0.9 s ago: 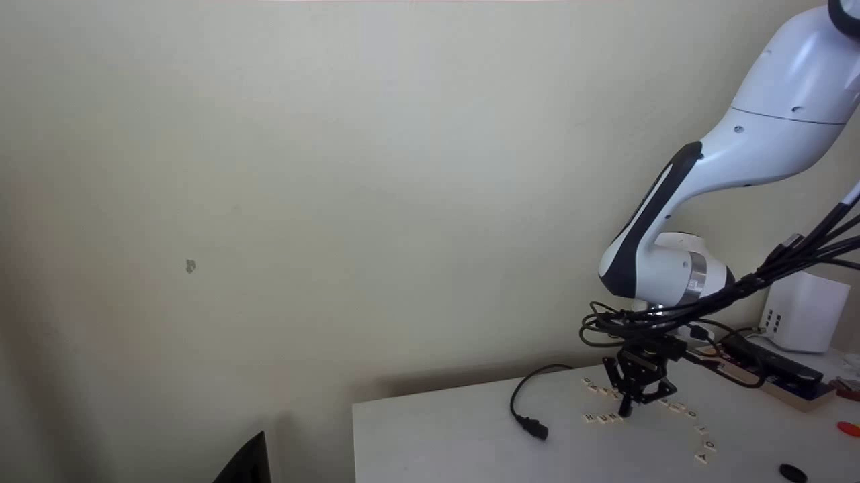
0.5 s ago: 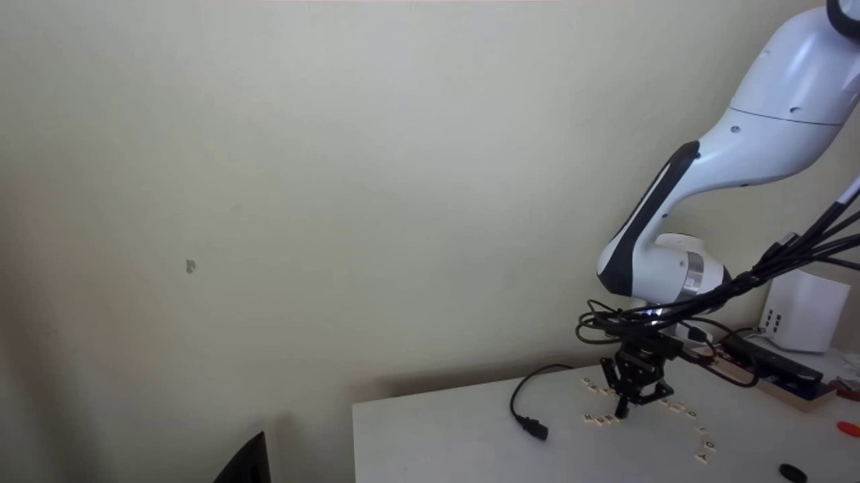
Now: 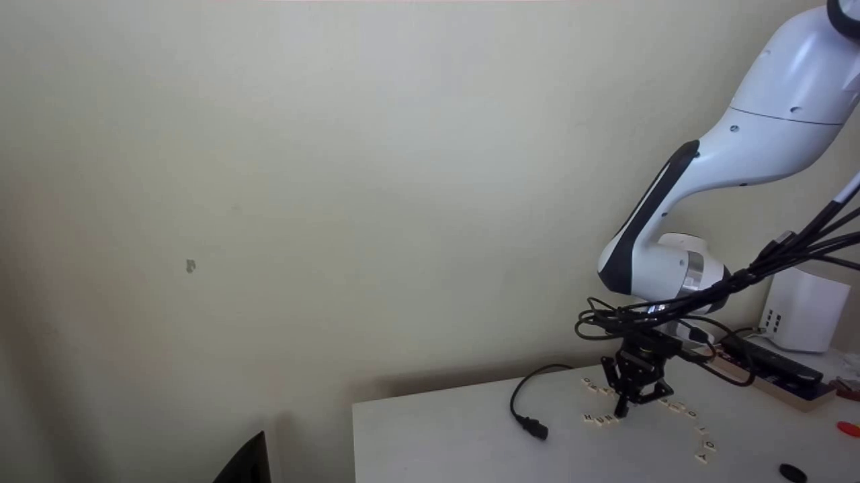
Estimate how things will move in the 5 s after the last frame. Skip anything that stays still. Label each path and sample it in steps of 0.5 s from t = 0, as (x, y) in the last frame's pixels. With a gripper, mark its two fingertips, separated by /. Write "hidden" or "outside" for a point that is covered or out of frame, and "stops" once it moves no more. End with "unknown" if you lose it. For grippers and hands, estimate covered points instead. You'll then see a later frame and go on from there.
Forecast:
gripper: (622, 416)/(621, 416) (617, 405)/(616, 404) (604, 406)/(604, 405) (596, 408)/(596, 408) (595, 411)/(594, 410) (590, 410)/(590, 409) (588, 415)/(587, 415) stops

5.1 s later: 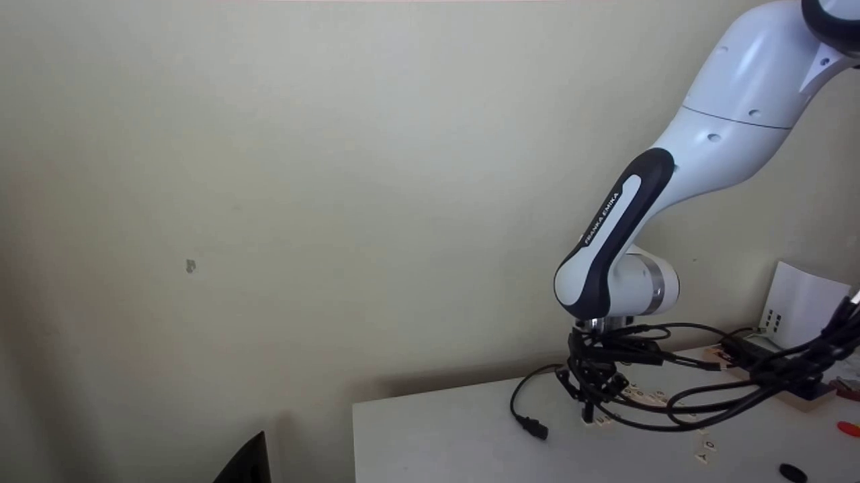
gripper: (588, 419)/(587, 419) (589, 420)/(589, 420) (592, 421)/(591, 421) (592, 421)/(591, 421) (592, 421)/(592, 421) (593, 421)/(592, 421) (597, 423)/(597, 423) (596, 419)/(596, 419) (602, 414)/(602, 414) (618, 407)/(617, 407) (627, 394)/(620, 394)

